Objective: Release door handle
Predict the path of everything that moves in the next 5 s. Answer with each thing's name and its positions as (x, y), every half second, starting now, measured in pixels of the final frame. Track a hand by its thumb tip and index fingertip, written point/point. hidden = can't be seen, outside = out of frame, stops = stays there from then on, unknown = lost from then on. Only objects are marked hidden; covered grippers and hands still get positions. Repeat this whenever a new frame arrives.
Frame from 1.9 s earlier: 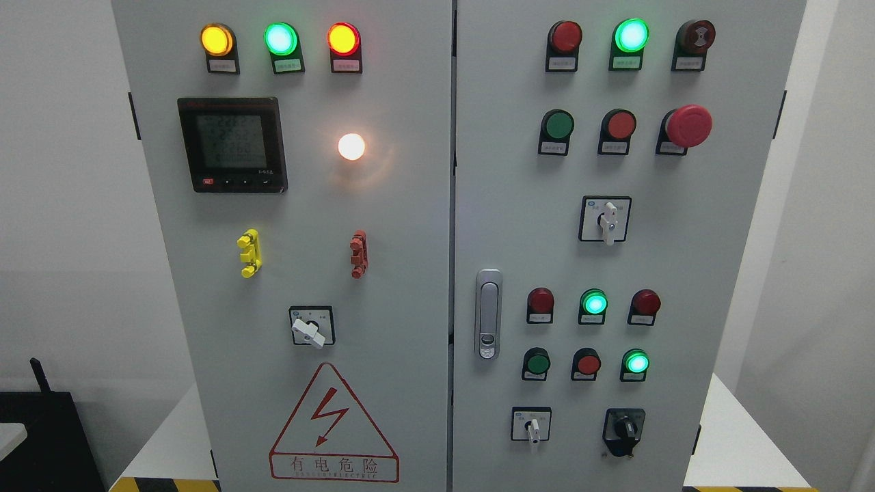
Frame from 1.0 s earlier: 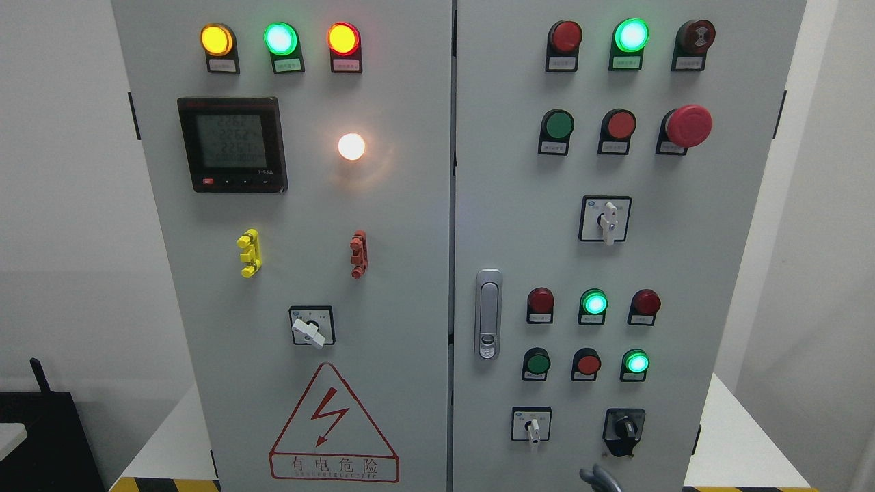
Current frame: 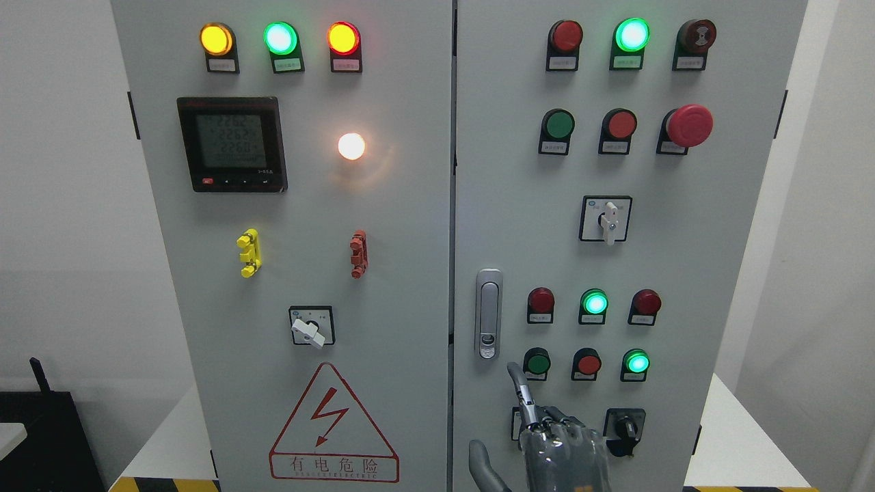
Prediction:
grey robot hand: (474, 443)/(511, 365) (453, 437)/(483, 359) (453, 431)/(483, 354) (457, 423)/(486, 349) (459, 421)/(487, 348) (459, 422)/(487, 350) (459, 425)/(488, 351) (460, 422)/(489, 352) (466, 419)/(494, 354) (471, 411)/(500, 360) (473, 398)/(503, 369)

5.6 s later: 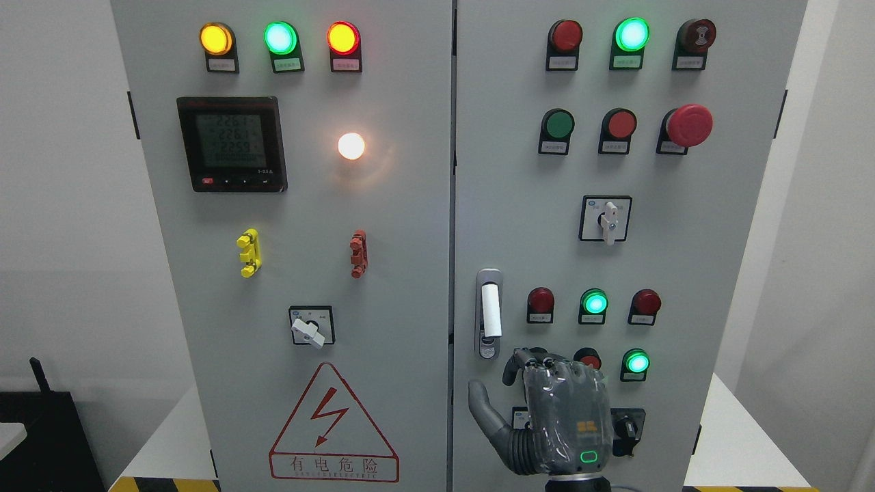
grey robot hand: (474, 383)/(507, 380) (476, 377)/(514, 389) (472, 354)/(516, 375) (471, 343)/(517, 369) (473, 339)/(517, 367) (479, 334)/(520, 367) (484, 333)/(525, 369) (489, 332)/(528, 369) (494, 332)/(530, 369) (498, 332)/(532, 368) (501, 331)/(533, 368)

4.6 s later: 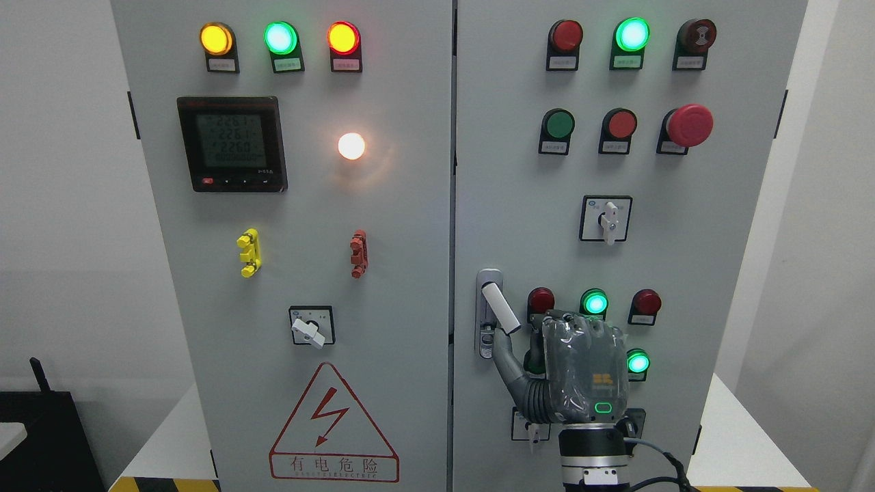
grey robot hand: (499, 332)/(532, 368) (502, 331)/(533, 368) (509, 327)/(538, 365) (516, 324)/(545, 359) (521, 321)/(551, 353) (523, 317)/(555, 348) (524, 314)/(556, 345) (525, 312)/(556, 342) (523, 316)/(556, 350) (524, 340)/(555, 377) (536, 381)/(563, 405)

